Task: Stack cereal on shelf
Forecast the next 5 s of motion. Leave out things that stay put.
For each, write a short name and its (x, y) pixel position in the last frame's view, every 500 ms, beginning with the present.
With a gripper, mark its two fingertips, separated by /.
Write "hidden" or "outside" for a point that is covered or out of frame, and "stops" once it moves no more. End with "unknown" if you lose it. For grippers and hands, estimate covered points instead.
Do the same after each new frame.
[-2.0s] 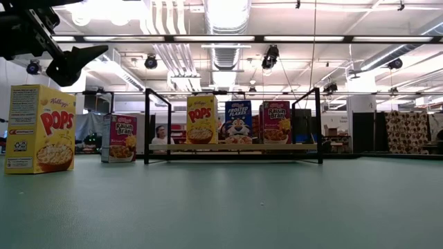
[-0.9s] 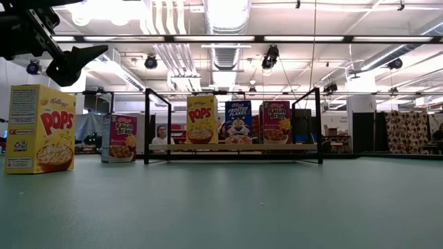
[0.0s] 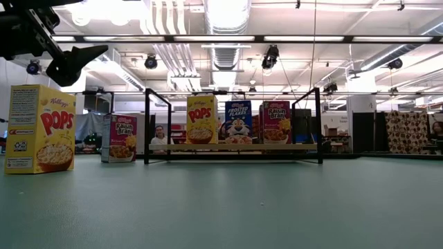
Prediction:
yellow Corn Pops cereal box: hidden hidden hidden (395, 62) (352, 45) (351, 59) (346, 72) (327, 86) (317, 92) (314, 103) (302, 108)
robot's right gripper: outside outside outside outside outside outside (291, 19)/(387, 17) (277, 53)/(367, 54) (267, 61)/(354, 62) (249, 64)/(362, 60) outside

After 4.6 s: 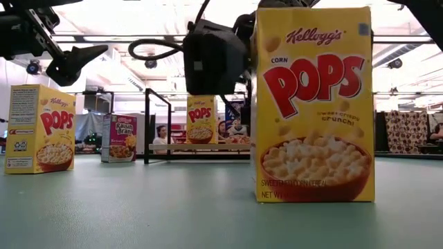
yellow Corn Pops cereal box: (314, 105) (300, 109) stops
robot's right gripper: (249, 53)/(361, 49) outside outside outside/(257, 59) (195, 45)/(220, 81) (195, 4)/(211, 28) outside/(248, 18) (300, 17)/(291, 31) (313, 36)/(305, 46) stops

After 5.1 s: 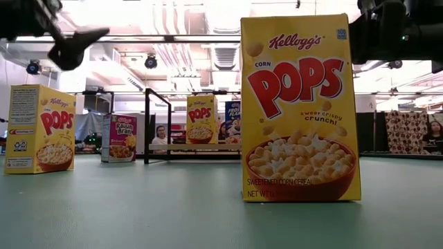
robot's left gripper: (109, 31)/outside (123, 25)/outside (140, 22)/outside (160, 40)/(169, 18) (180, 56)/(195, 42) (193, 49)/(200, 39) (198, 71)/(197, 74) (205, 82)/(206, 89) (210, 97)/(209, 100) (208, 111)/(206, 114) (206, 112)/(205, 113)
robot's right gripper: (310, 37)/(302, 47) (310, 39)/(302, 48) (311, 40)/(302, 49) (311, 40)/(302, 49) (311, 40)/(302, 49) (311, 40)/(302, 50) (311, 41)/(302, 50) (311, 45)/(302, 54) stops

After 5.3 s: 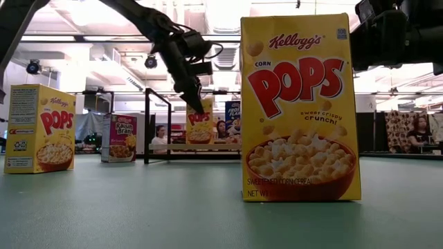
robot's left gripper: (204, 113)/(203, 114) (204, 110)/(203, 111) (206, 116)/(205, 116) (202, 117)/(201, 118) (201, 118)/(200, 118) (201, 118)/(200, 118) (200, 113)/(199, 112) (200, 111)/(199, 110) (197, 99)/(197, 97) (195, 103)/(195, 101) (199, 91)/(199, 87)

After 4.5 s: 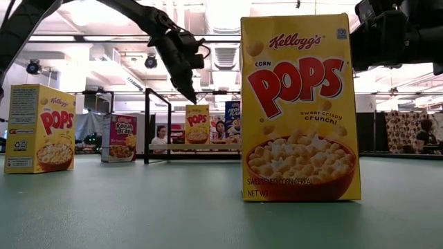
robot's left gripper: (195, 103)/(195, 101) (199, 91)/(199, 87) (215, 75)/(214, 69) (217, 51)/(216, 44) (210, 21)/(209, 8) outside outside outside (277, 20)/outside (279, 51)/(290, 23) (280, 82)/(289, 74)

